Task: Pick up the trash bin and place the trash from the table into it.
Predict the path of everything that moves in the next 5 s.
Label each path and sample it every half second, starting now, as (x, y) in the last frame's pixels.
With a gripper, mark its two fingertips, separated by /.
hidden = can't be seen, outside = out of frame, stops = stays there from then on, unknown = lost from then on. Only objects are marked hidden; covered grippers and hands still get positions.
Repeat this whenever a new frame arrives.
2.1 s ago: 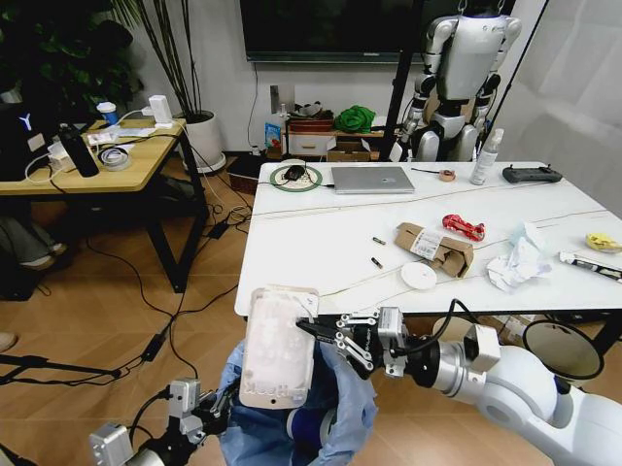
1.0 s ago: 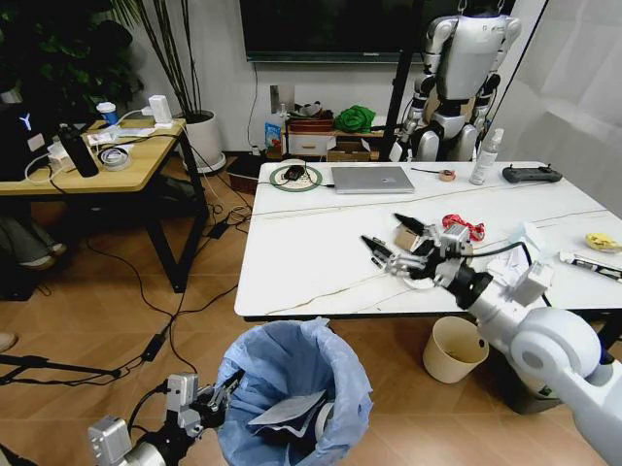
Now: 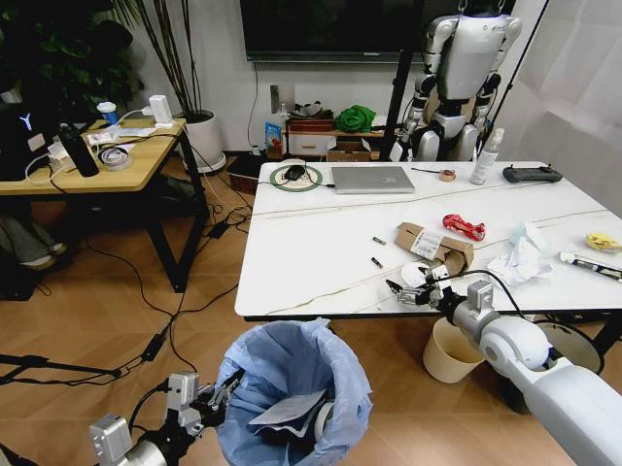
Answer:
trash bin with blue liner: (294, 395) (294, 395) (296, 396) (301, 395) (309, 394) (312, 398) (315, 397) stops
white plastic tray: (289, 412) (289, 412) (290, 412) (295, 411) (303, 410) (306, 414) (308, 413) stops
white round cup lid: (418, 275) (417, 274) (413, 271) (387, 270) (339, 308) (334, 352) (341, 347) (340, 343) (336, 350) (333, 357) (324, 366)
robot's left gripper: (241, 370)/(242, 370) (242, 371)/(242, 371) (243, 371)/(243, 371) (247, 370)/(247, 370) (256, 370)/(256, 370) (259, 372)/(259, 372) (262, 372)/(262, 372) stops
robot's right gripper: (418, 269)/(390, 281) (412, 277)/(395, 285) (403, 280)/(401, 281) (382, 266)/(382, 266) (322, 325)/(322, 326) (329, 382)/(329, 382) (338, 369)/(338, 370) (334, 367)/(334, 367) (331, 373)/(331, 374) (329, 386)/(329, 386) (321, 396)/(321, 396)

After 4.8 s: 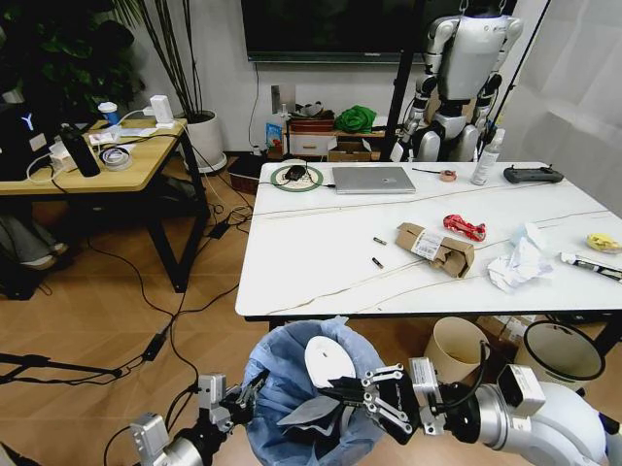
trash bin with blue liner: (317, 394) (316, 394) (310, 395) (306, 395) (298, 396) (289, 410) (290, 412) (294, 412) (292, 408) stops
white plastic tray: (311, 412) (310, 413) (305, 413) (299, 413) (292, 414) (282, 433) (284, 436) (289, 435) (286, 430) (286, 428) (288, 425)
white round cup lid: (329, 364) (316, 370) (303, 425) (295, 437) (284, 436) (272, 453) (274, 455) (278, 454) (275, 450) stops
robot's left gripper: (266, 371)/(266, 371) (266, 372)/(266, 372) (261, 372)/(261, 372) (253, 372)/(253, 372) (253, 362)/(253, 362) (251, 377)/(251, 377) (254, 377)/(254, 377) (256, 377)/(256, 377) (253, 372)/(253, 372) stops
robot's right gripper: (325, 390)/(325, 391) (317, 390)/(317, 396) (326, 353)/(320, 391) (387, 244)/(362, 273) (412, 243)/(383, 261) (419, 250)/(388, 262) (403, 256)/(373, 267) (395, 258)/(367, 268) (390, 260)/(367, 268) (382, 262)/(374, 265) (378, 263)/(378, 263)

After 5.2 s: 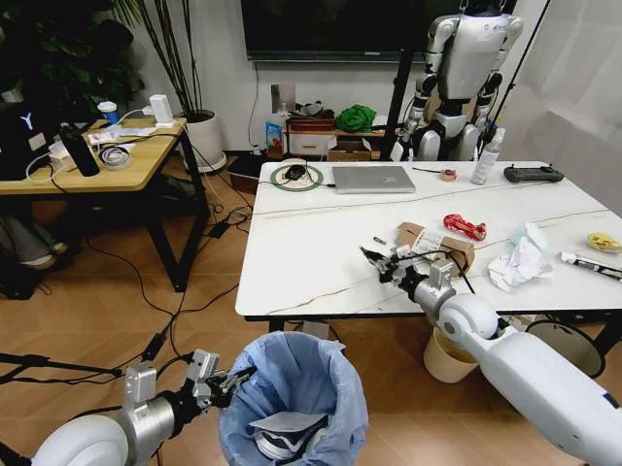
small black battery: (364, 251) (296, 283) (307, 345) (309, 378) (295, 403) stops
small green and gold battery: (379, 241) (379, 241) (379, 241) (379, 241) (379, 241) (379, 241) (379, 241) (379, 241) (376, 240) (372, 238) (302, 241)
robot's right gripper: (365, 253)/(365, 253) (304, 287)/(304, 287) (318, 356)/(318, 356) (321, 347)/(320, 368) (382, 231)/(357, 245) (398, 228)/(371, 235) (387, 236)/(362, 244) (385, 239)/(369, 244) (378, 243)/(376, 244) (372, 238)/(372, 238) (308, 252)/(308, 253)

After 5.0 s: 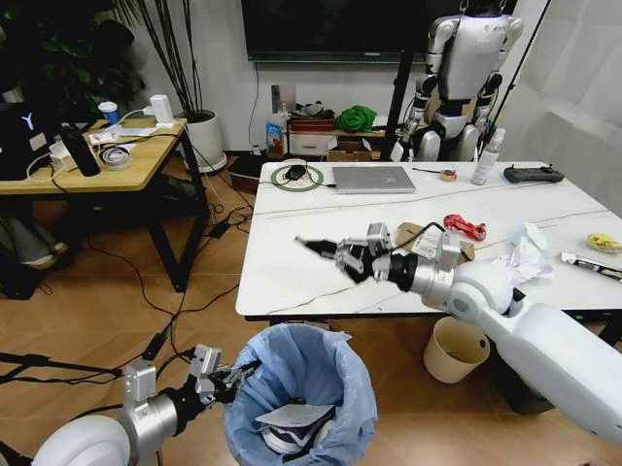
small green and gold battery: (302, 241) (310, 328) (312, 355) (315, 392) (313, 398) (314, 395) stops
crushed cardboard box with label: (434, 249) (434, 249) (434, 249) (434, 249) (434, 249) (434, 249) (434, 249) (434, 249) (429, 249) (404, 250) (387, 250)
crumpled white paper: (518, 265) (518, 265) (518, 265) (518, 265) (518, 265) (518, 265) (518, 265) (518, 265) (512, 265) (486, 266) (469, 267)
robot's right gripper: (308, 252)/(308, 253) (320, 340)/(320, 341) (319, 349)/(319, 351) (317, 333)/(318, 365) (379, 204)/(351, 229) (434, 208)/(404, 221) (497, 235)/(462, 244) (502, 294)/(465, 299) stops

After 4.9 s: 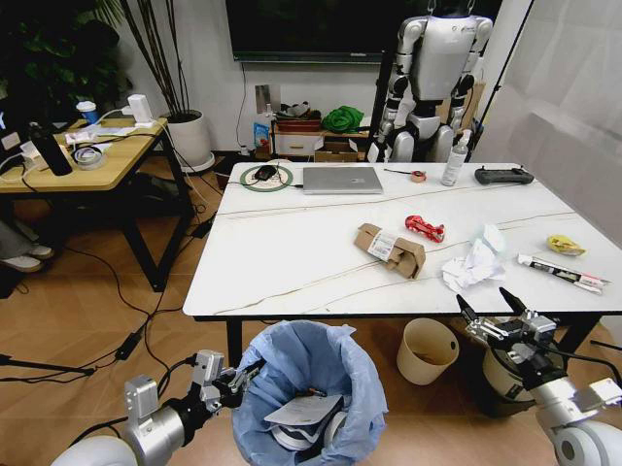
crushed cardboard box with label: (390, 250) (374, 250) (368, 250) (367, 250) (367, 250) (367, 250) (365, 251) (362, 252) (370, 219) (350, 253) (329, 287)
crumpled white paper: (472, 267) (456, 268) (450, 268) stops
robot's right gripper: (499, 291)/(463, 299) (498, 291)/(462, 300) (502, 272)/(464, 280) (445, 262)/(416, 271) (422, 248)/(396, 257) (409, 252)/(385, 261) (406, 256)/(393, 261) (398, 254)/(397, 255) (416, 213)/(416, 213) (402, 211)/(402, 211) (375, 244)/(375, 245)

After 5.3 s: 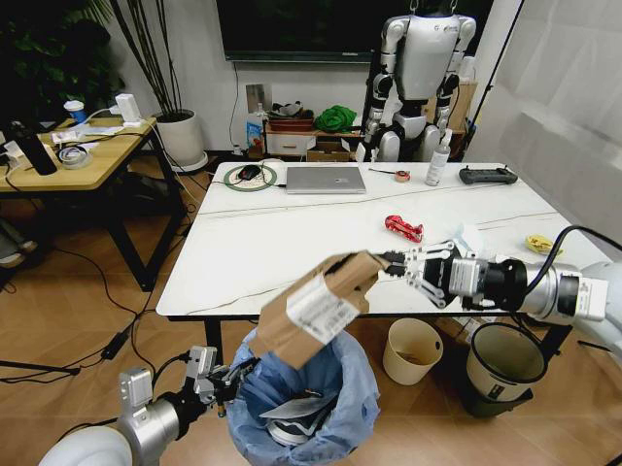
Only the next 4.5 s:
crushed cardboard box with label: (317, 308) (319, 317) (299, 359) (286, 385) stops
robot's right gripper: (369, 267)/(369, 267) (364, 280)/(363, 285) (367, 271)/(362, 315) (433, 180)/(400, 211) (469, 232)/(437, 238) (461, 256)/(429, 258) (476, 256)/(444, 254) (477, 266)/(448, 263) (477, 270)/(448, 267) (470, 273)/(449, 272)

